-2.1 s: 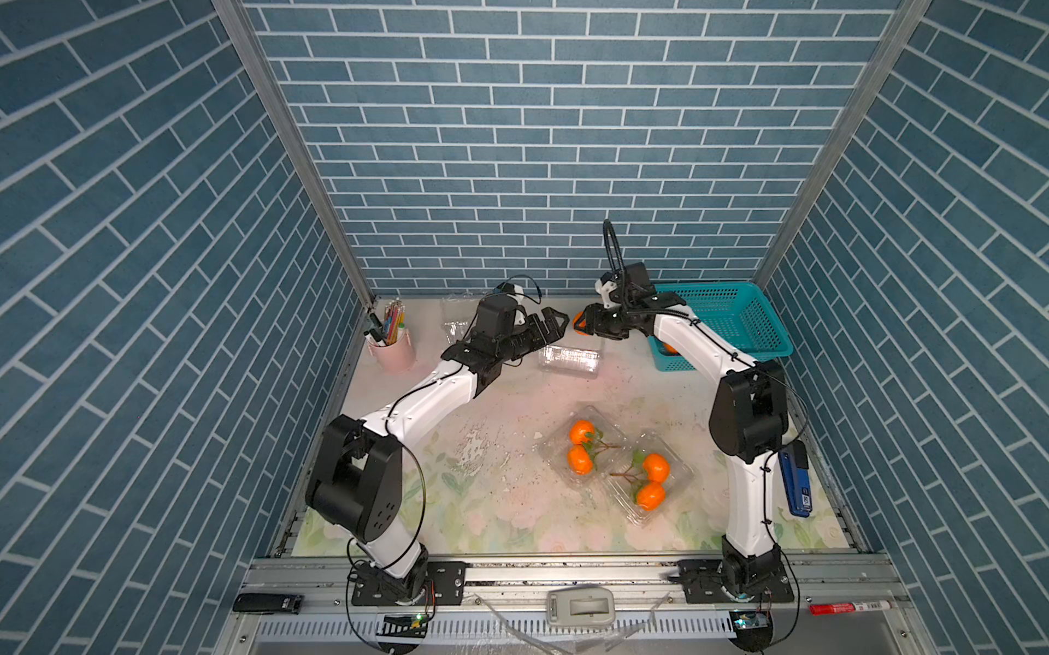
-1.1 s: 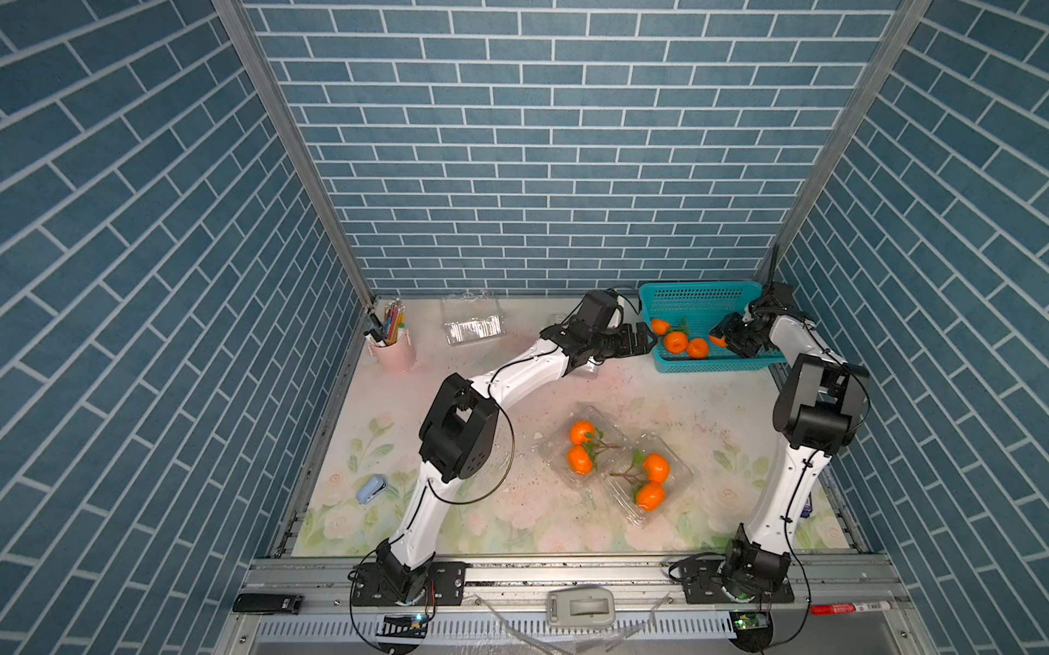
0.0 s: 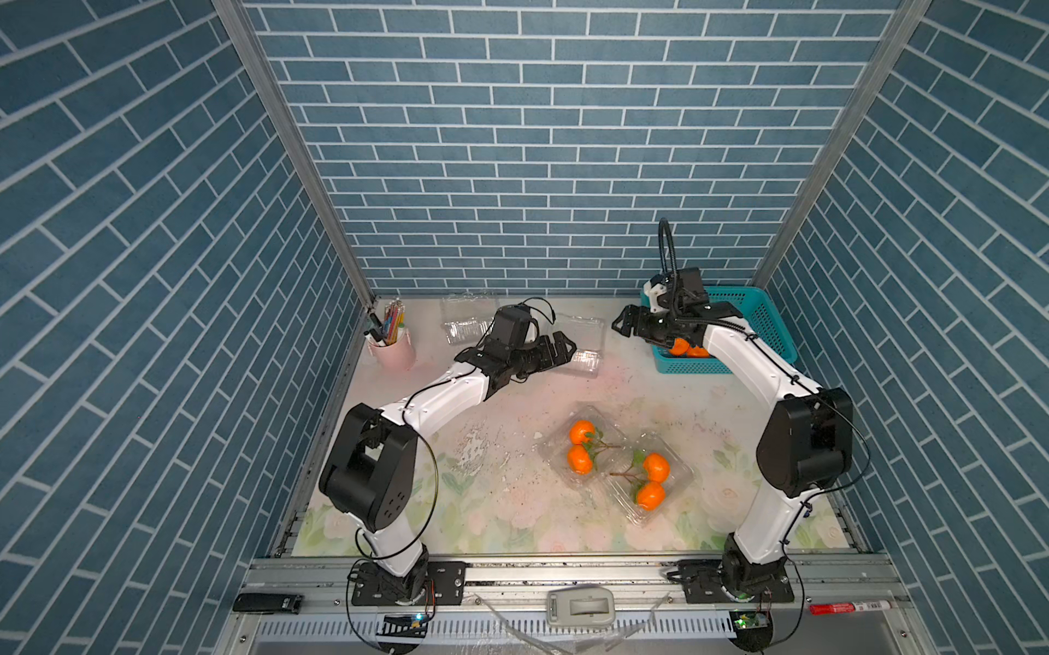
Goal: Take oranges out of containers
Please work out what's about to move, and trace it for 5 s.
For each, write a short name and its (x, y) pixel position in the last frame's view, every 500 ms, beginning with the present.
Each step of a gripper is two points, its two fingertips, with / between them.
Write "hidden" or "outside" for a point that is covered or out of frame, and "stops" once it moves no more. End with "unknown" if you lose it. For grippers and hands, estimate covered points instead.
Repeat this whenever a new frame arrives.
empty clear clamshell container: (574, 347) (574, 350) (562, 338) (547, 322) stops
clear clamshell container with two oranges: (582, 447) (582, 447) (582, 447) (582, 447) (582, 447) (582, 447) (584, 452) (584, 452) (585, 447) (575, 428) (565, 409)
robot's left gripper: (544, 359)/(576, 347) (546, 360)/(574, 344) (537, 356)/(562, 337) (524, 343)/(548, 323) (518, 349)/(542, 329) (524, 418)/(551, 396) (537, 452)/(562, 427) (538, 465)/(562, 437) (548, 451)/(569, 420) (522, 386)/(539, 356) (508, 377)/(531, 353)
robot's right gripper: (615, 326)/(642, 334) (580, 355)/(605, 365) (564, 327)/(584, 340) (553, 310)/(571, 324) (567, 316)/(589, 329) (585, 381)/(614, 388) (578, 413)/(608, 415) (579, 413)/(609, 415) (576, 412)/(605, 417) (558, 371)/(584, 381) (577, 367)/(601, 378)

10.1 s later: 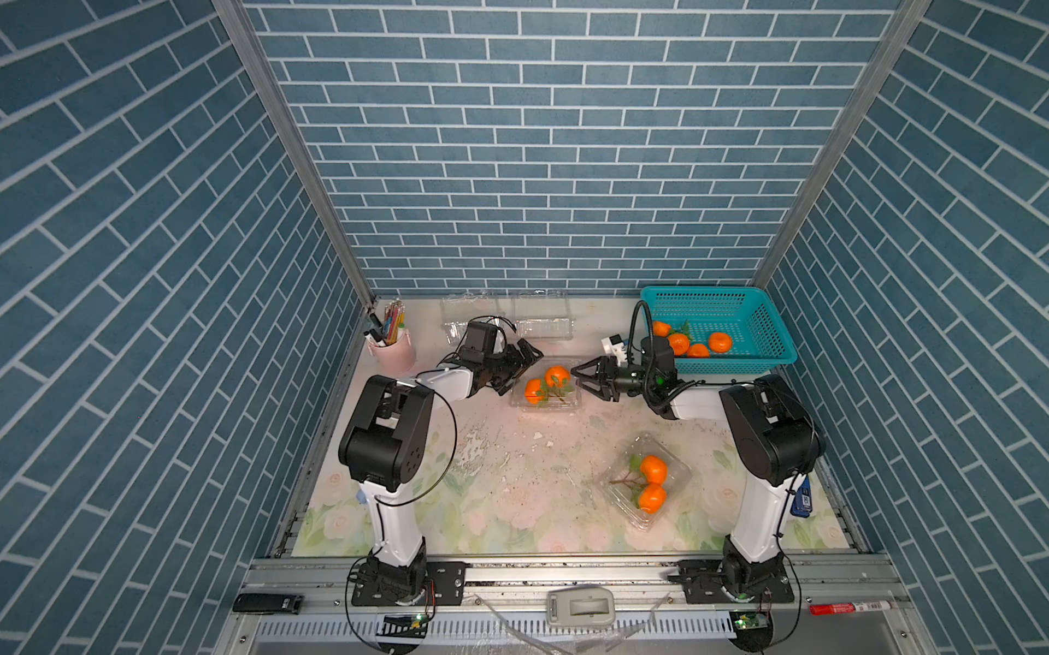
clear clamshell container with two oranges: (546, 385) (546, 385) (541, 385) (529, 382) (531, 372) (531, 370) (529, 371) (527, 371) (524, 370) stops
robot's left gripper: (520, 378)/(543, 355) (521, 374)/(543, 351) (514, 377)/(537, 354) (487, 377)/(509, 352) (496, 418)/(513, 392) (509, 417)/(524, 391) stops
robot's right gripper: (571, 371)/(576, 382) (570, 372)/(573, 380) (568, 372)/(569, 375) (559, 375)/(560, 379) (559, 365)/(559, 368) (557, 365)/(558, 368) (554, 369)/(554, 372) (552, 370)/(552, 373) (548, 372)/(548, 375) (540, 368)/(540, 374) (524, 369)/(525, 378)

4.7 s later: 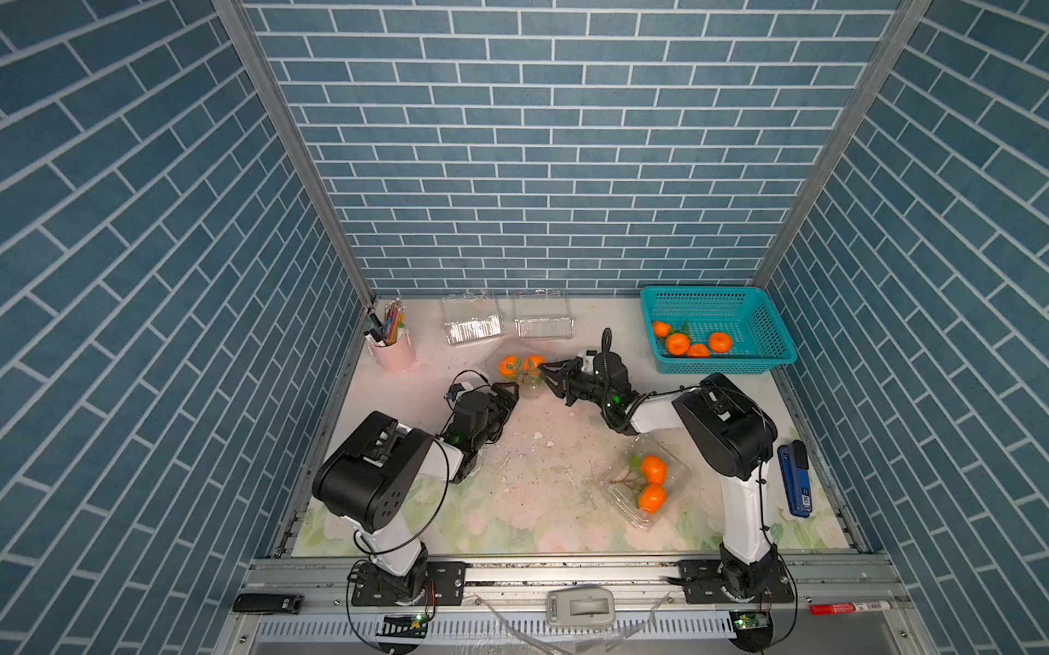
clear clamshell container with two oranges: (521, 367) (519, 367) (517, 367) (524, 370) (552, 383) (559, 385) (562, 384) (569, 377) stops
robot's left gripper: (505, 412)/(518, 386) (513, 415)/(527, 390) (504, 421)/(519, 395) (463, 400)/(483, 370) (490, 370)/(514, 347) (520, 382)/(544, 361) (533, 385)/(556, 364) (543, 394)/(564, 372) (524, 355)/(554, 338) (534, 364)/(563, 350) (537, 363)/(565, 348)
robot's right gripper: (538, 366)/(538, 374) (516, 372)/(517, 381) (524, 368)/(524, 375) (539, 375)/(540, 383) (572, 377)/(582, 390) (595, 390)/(616, 395) (580, 375)/(596, 379) (585, 347)/(604, 351) (587, 369)/(610, 382) (566, 370)/(582, 389) (566, 369)/(581, 388)

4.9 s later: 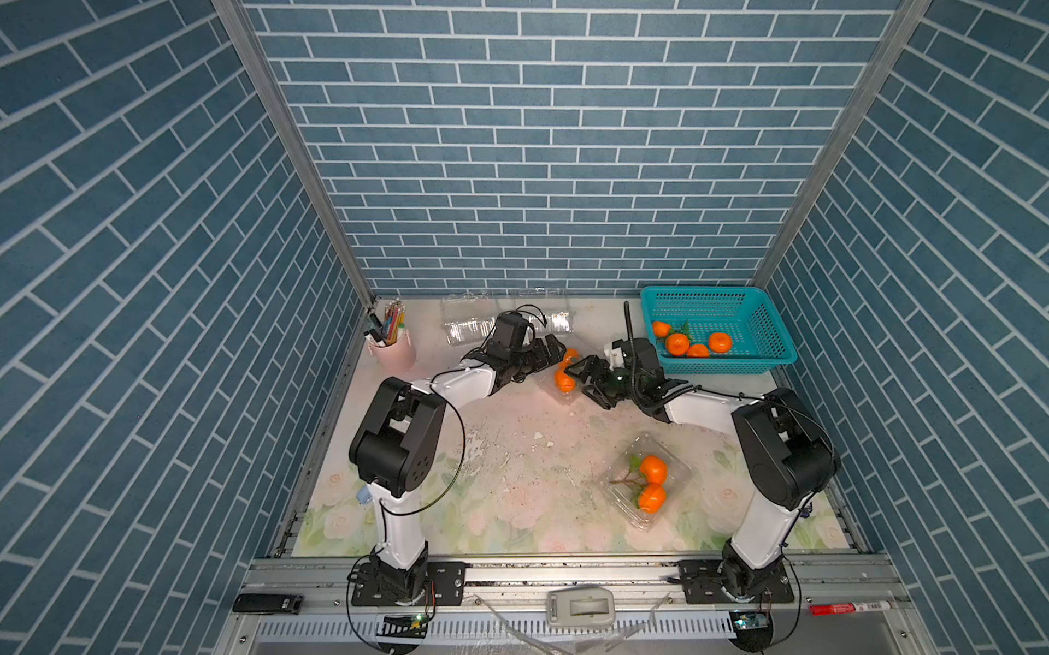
robot's left gripper: (536, 363)/(565, 348) (539, 366)/(565, 349) (543, 370)/(568, 351) (533, 369)/(557, 349) (516, 399)/(539, 380) (525, 417)/(542, 395) (529, 413)/(543, 388) stops
robot's right gripper: (566, 370)/(581, 389) (568, 362)/(578, 378) (571, 362)/(575, 374) (577, 371)/(580, 378) (575, 360)/(577, 367) (576, 360)/(577, 366) (571, 364)/(572, 369) stops

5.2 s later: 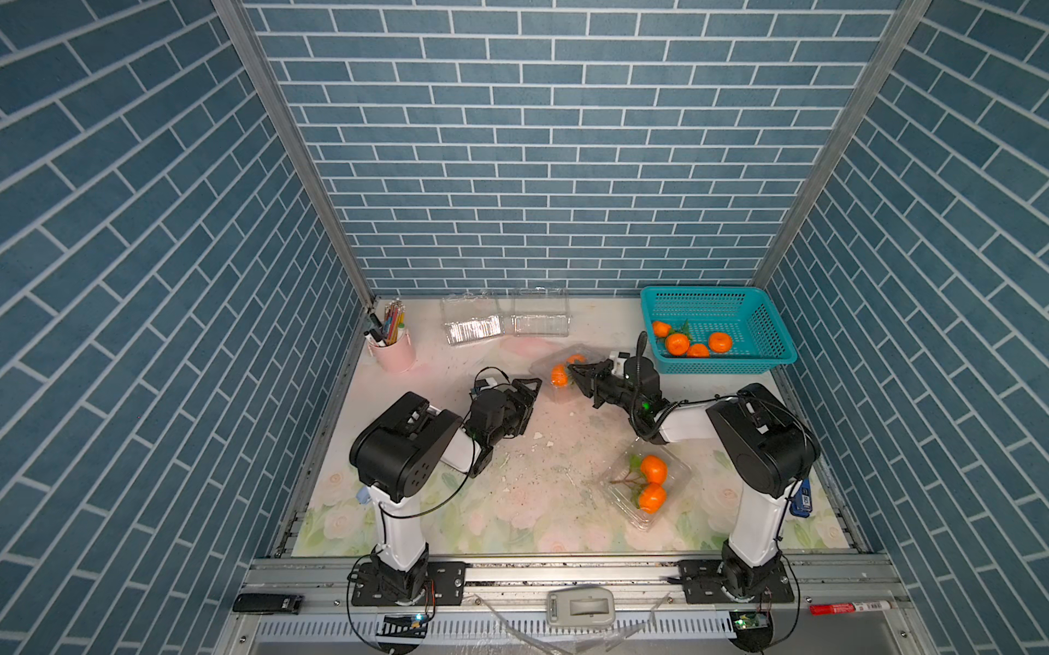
clear clamshell container with two oranges: (567, 372) (567, 372) (564, 372) (561, 370) (558, 369) (554, 374) (553, 373) (550, 376) stops
robot's left gripper: (531, 408)/(540, 383) (530, 408)/(539, 382) (529, 408)/(538, 382) (527, 407)/(536, 381) (526, 407)/(536, 382) (529, 408)/(539, 383) (521, 413)/(533, 387) (508, 409)/(521, 382) (489, 407)/(506, 378) (498, 388)/(517, 361) (483, 390)/(502, 362)
robot's right gripper: (569, 367)/(569, 370) (567, 367)/(567, 370) (564, 369)/(564, 372) (561, 368)/(561, 374) (557, 364)/(556, 370) (544, 361)/(544, 367) (546, 354)/(545, 366) (553, 337)/(556, 353) (581, 352)/(596, 359) (585, 385)/(597, 387) (552, 386)/(561, 386)

